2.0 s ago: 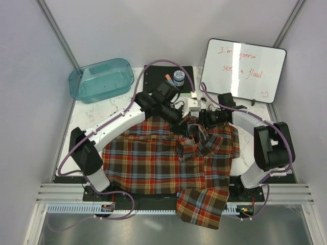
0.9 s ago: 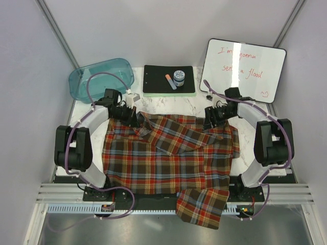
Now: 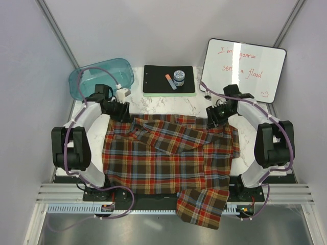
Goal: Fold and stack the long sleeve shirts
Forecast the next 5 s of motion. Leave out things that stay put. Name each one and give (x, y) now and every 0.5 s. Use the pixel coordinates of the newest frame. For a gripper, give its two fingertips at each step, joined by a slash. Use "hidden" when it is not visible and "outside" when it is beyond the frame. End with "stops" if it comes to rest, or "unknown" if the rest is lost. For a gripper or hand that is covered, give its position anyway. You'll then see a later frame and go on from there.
plaid long sleeve shirt: (172, 161) (172, 161) (175, 150) (177, 141) (178, 140) (178, 140) (178, 140) (178, 140) (178, 140) (178, 140) (178, 137)
robot's left gripper: (127, 120)/(132, 122) (136, 128)/(137, 129) (140, 114)/(141, 114) (135, 120)/(140, 127) (130, 146)/(133, 155) (129, 155)/(131, 163) (126, 163)/(125, 171) (126, 163)/(125, 168) (124, 170)/(123, 175) (123, 171)/(123, 171) (122, 161)/(122, 161)
robot's right gripper: (207, 129)/(210, 127) (209, 134)/(211, 133) (209, 112)/(212, 110) (220, 128)/(225, 119) (228, 177)/(224, 167) (221, 177)/(216, 169) (221, 175)/(216, 168) (217, 168)/(217, 168) (218, 168)/(218, 168) (218, 168)/(218, 168) (220, 157)/(220, 157)

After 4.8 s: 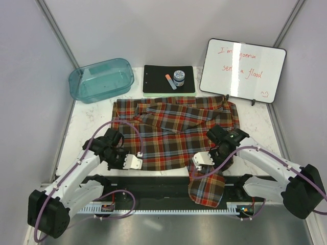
plaid long sleeve shirt: (178, 140) (177, 131) (177, 128) (177, 126) (177, 124) (177, 124) (177, 124) (176, 128) (176, 133) stops
robot's left gripper: (123, 167)/(123, 167) (123, 139)/(123, 139) (125, 119)/(125, 119) (126, 116)/(126, 116) (125, 116)/(125, 116) (125, 115)/(125, 115) (119, 110)/(122, 115) (125, 128)/(127, 131) (124, 133)/(127, 138) (166, 123)/(167, 132) (182, 133)/(181, 135)
robot's right gripper: (219, 164)/(219, 164) (219, 136)/(219, 136) (213, 116)/(213, 116) (214, 114)/(214, 114) (212, 113)/(212, 113) (211, 111)/(211, 111) (221, 111)/(225, 104) (220, 125)/(223, 123) (223, 136)/(226, 134) (213, 131)/(215, 128) (220, 132)/(223, 130)

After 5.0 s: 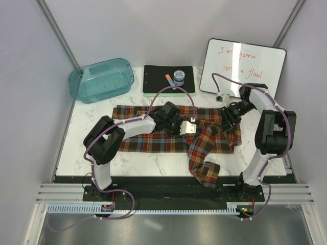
plaid long sleeve shirt: (176, 133) (176, 132) (176, 132) (176, 132) (175, 130) (173, 128) (173, 128) (173, 128) (173, 128) (174, 127) (174, 125)
robot's left gripper: (182, 133)/(181, 135) (175, 120)/(176, 132) (133, 109)/(144, 120) (129, 118)/(140, 125) (127, 114)/(138, 123) (140, 111)/(149, 118) (160, 121)/(165, 131) (168, 126)/(171, 137) (172, 126)/(174, 135) (175, 114)/(175, 114) (178, 75)/(178, 75)
robot's right gripper: (220, 132)/(223, 130) (218, 139)/(221, 134) (209, 173)/(200, 159) (203, 179)/(189, 173) (185, 155)/(185, 155) (182, 116)/(182, 116) (181, 126)/(181, 126) (184, 129)/(184, 129) (185, 129)/(185, 129) (192, 124)/(192, 117) (216, 109)/(218, 105)

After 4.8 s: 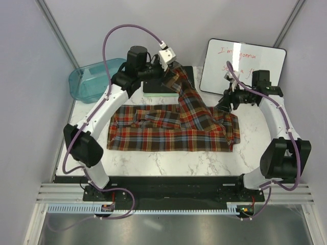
robot's left gripper: (176, 74)/(176, 74) (186, 79)/(186, 79) (175, 106)/(175, 106) (151, 137)/(148, 143) (147, 116)/(149, 122) (147, 127)/(150, 129) (146, 131)/(152, 132) (151, 130)/(151, 130) (138, 119)/(138, 119) (129, 112)/(130, 113) (129, 108)/(134, 112)
robot's right gripper: (214, 107)/(218, 102) (213, 121)/(214, 119) (212, 123)/(214, 122) (213, 131)/(214, 130) (215, 123)/(216, 122) (214, 120)/(216, 119) (214, 124)/(215, 122) (214, 125)/(215, 124) (217, 129)/(217, 129) (217, 136)/(218, 135) (209, 129)/(210, 128)

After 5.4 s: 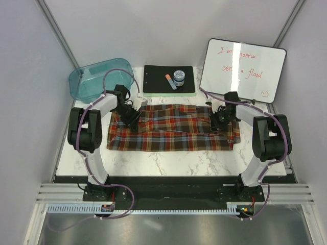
robot's left gripper: (133, 127)/(137, 130) (132, 125)/(137, 128) (130, 123)/(137, 123) (131, 124)/(138, 124) (133, 124)/(137, 123) (131, 121)/(131, 121) (127, 121)/(127, 121) (128, 116)/(132, 117) (125, 126)/(129, 125) (101, 127)/(111, 121) (108, 128)/(114, 122)
robot's right gripper: (211, 131)/(212, 130) (211, 130)/(213, 129) (215, 129)/(218, 127) (215, 129)/(218, 128) (215, 129)/(218, 128) (215, 130)/(218, 128) (214, 130)/(217, 129) (201, 131)/(202, 129) (195, 136)/(196, 136) (186, 127)/(187, 126) (177, 129)/(178, 128)

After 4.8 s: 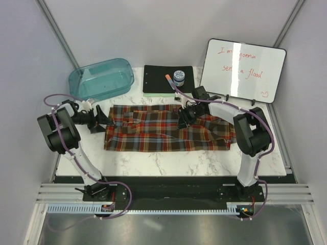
plaid long sleeve shirt: (170, 129) (170, 129) (170, 129) (171, 129) (171, 129) (168, 129) (176, 128) (183, 129) (185, 129) stops
robot's left gripper: (107, 130)/(113, 124) (112, 127)/(117, 122) (118, 128)/(124, 122) (126, 127)/(130, 124) (124, 127)/(124, 127) (123, 123)/(123, 123) (140, 121)/(140, 121) (164, 124)/(166, 123) (173, 124)/(182, 120) (175, 115)/(187, 113) (154, 103)/(163, 110)
robot's right gripper: (177, 129)/(179, 128) (170, 126)/(171, 125) (167, 130)/(168, 129) (165, 132)/(167, 131) (166, 128)/(168, 126) (190, 120)/(192, 119) (195, 128)/(197, 127) (195, 130)/(197, 129) (195, 129)/(197, 129) (197, 126)/(199, 125) (197, 123)/(199, 122)

